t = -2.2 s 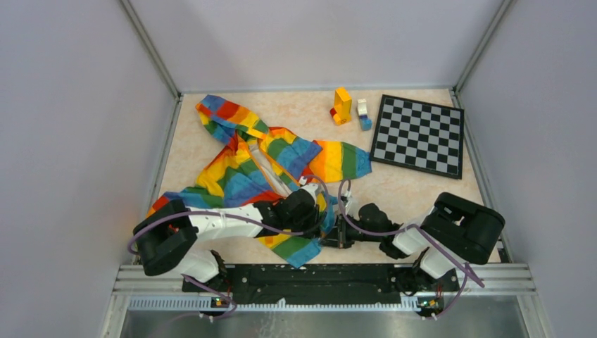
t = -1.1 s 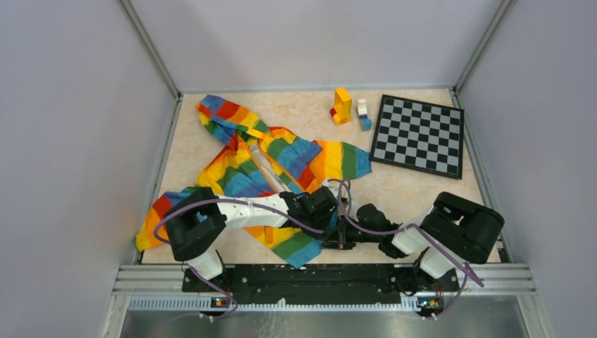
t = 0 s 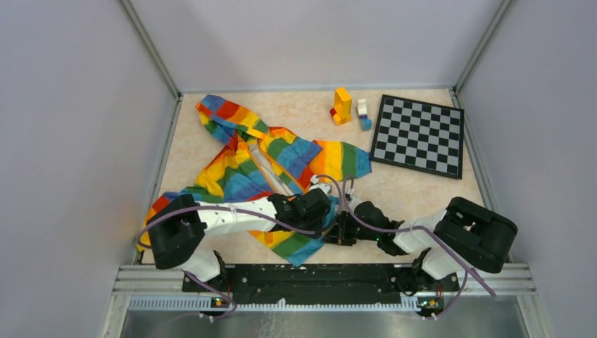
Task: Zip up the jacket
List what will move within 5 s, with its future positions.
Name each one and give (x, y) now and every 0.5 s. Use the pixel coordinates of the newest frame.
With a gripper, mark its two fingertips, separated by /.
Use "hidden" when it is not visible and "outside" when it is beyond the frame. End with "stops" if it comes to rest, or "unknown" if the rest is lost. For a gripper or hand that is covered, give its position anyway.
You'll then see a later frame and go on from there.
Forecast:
robot's left gripper: (315, 232)/(320, 234) (315, 235)/(320, 237) (317, 234)/(317, 234) (318, 231)/(318, 231) (318, 229)/(322, 231) (319, 228)/(319, 228) (319, 221)/(319, 221) (324, 224)/(329, 227) (320, 226)/(326, 230) (323, 228)/(323, 228) (317, 226)/(320, 228)

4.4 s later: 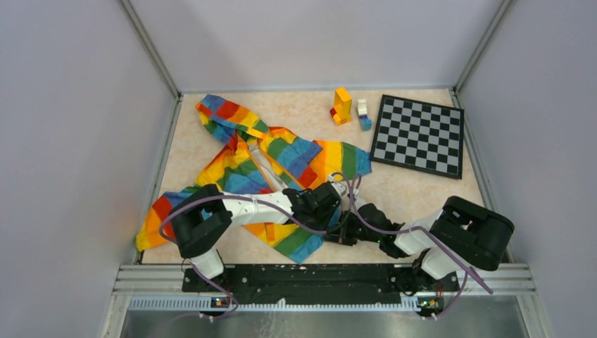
robot's left gripper: (323, 228)/(323, 228) (317, 227)/(319, 228) (318, 227)/(324, 230) (322, 228)/(323, 229) (318, 226)/(318, 226) (318, 228)/(318, 228) (319, 226)/(319, 226) (315, 223)/(315, 223) (300, 201)/(300, 201) (317, 211)/(317, 211) (319, 212)/(319, 212)
robot's right gripper: (322, 238)/(322, 238) (322, 238)/(322, 238) (322, 238)/(322, 238) (322, 238)/(322, 238) (323, 236)/(323, 236) (321, 236)/(322, 237) (319, 236)/(320, 236) (323, 233)/(323, 233) (333, 240)/(333, 240) (322, 225)/(330, 227) (318, 222)/(318, 222)

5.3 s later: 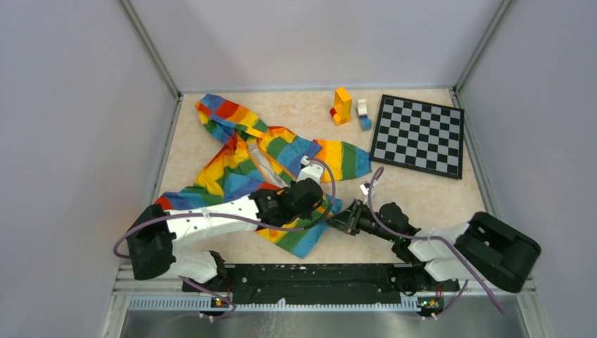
rainbow striped jacket: (257, 182) (261, 184) (263, 187) (263, 189) stops
robot's left gripper: (308, 203)/(308, 203) (280, 167)/(280, 167) (248, 128)/(248, 128) (242, 120)/(242, 120) (256, 163)/(268, 163) (258, 175)/(274, 173) (264, 156)/(272, 156) (257, 163)/(267, 163) (256, 162)/(268, 162) (253, 160)/(261, 160) (255, 167)/(263, 167)
robot's right gripper: (324, 221)/(324, 221) (333, 226)/(333, 226) (339, 236)/(339, 236) (341, 242)/(341, 242) (345, 245)/(345, 245) (342, 214)/(350, 212) (336, 215)/(345, 213) (338, 225)/(346, 223) stops

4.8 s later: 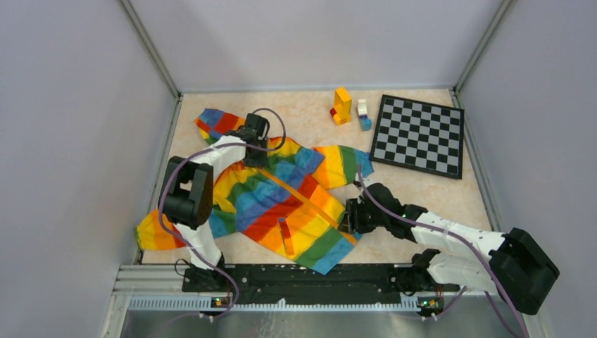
robot's left gripper: (255, 166)/(262, 166) (259, 168)/(262, 168) (262, 165)/(262, 165) (263, 162)/(263, 162) (252, 148)/(252, 148) (260, 149)/(271, 150) (264, 166)/(269, 167) (266, 166)/(271, 168) (265, 168)/(266, 168) (262, 165)/(262, 165) (249, 141)/(249, 141)
robot's right gripper: (339, 228)/(346, 227) (339, 227)/(347, 227) (349, 225)/(362, 225) (339, 225)/(351, 223) (343, 221)/(343, 221) (347, 225)/(347, 225) (347, 225)/(347, 225) (347, 225)/(347, 225) (347, 225)/(347, 225) (350, 220)/(350, 220) (355, 214)/(355, 214)

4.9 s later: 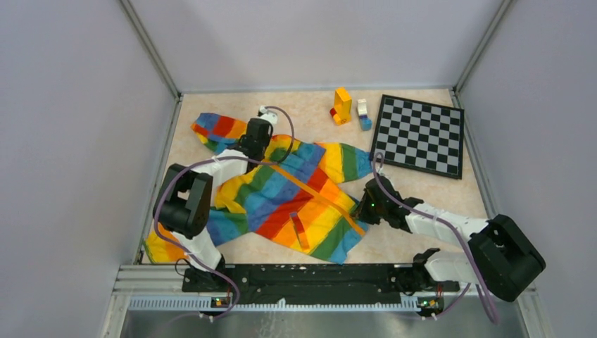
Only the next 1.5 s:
robot's left gripper: (252, 146)/(252, 146) (245, 122)/(251, 124) (242, 94)/(268, 99) (215, 82)/(245, 105)
robot's right gripper: (353, 216)/(353, 216) (353, 203)/(357, 203) (357, 145)/(381, 141) (396, 113)/(426, 108)

